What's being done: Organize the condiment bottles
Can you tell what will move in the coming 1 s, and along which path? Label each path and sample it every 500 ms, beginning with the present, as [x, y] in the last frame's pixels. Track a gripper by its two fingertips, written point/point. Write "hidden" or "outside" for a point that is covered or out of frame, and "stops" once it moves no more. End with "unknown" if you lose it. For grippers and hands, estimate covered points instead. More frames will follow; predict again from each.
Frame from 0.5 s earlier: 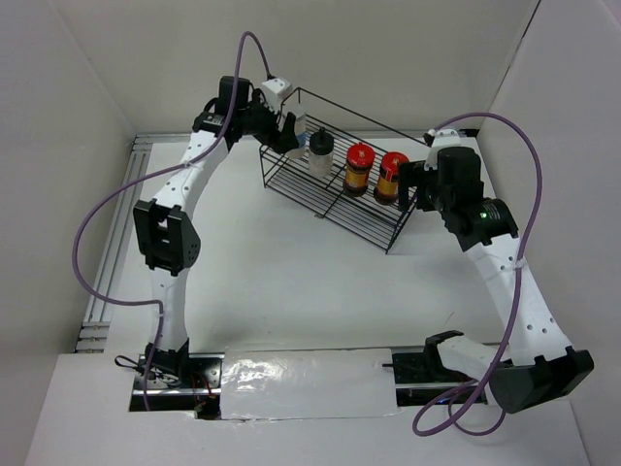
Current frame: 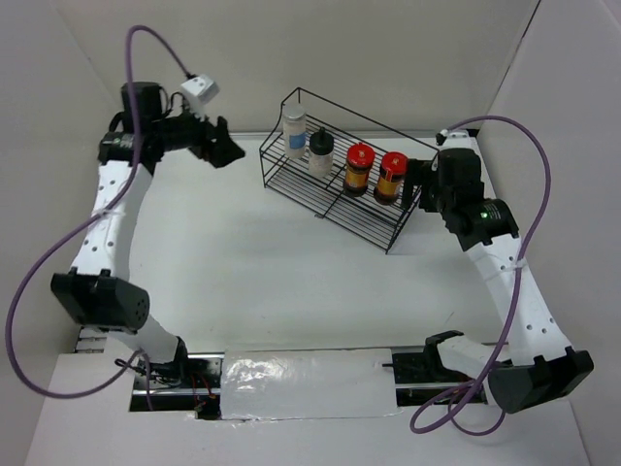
robot's left gripper: [222, 135]/[244, 153] [185, 229]/[209, 233] [185, 220]/[209, 224]
robot's right gripper: [408, 191]/[446, 193] [414, 229]/[449, 242] [425, 228]/[458, 247]

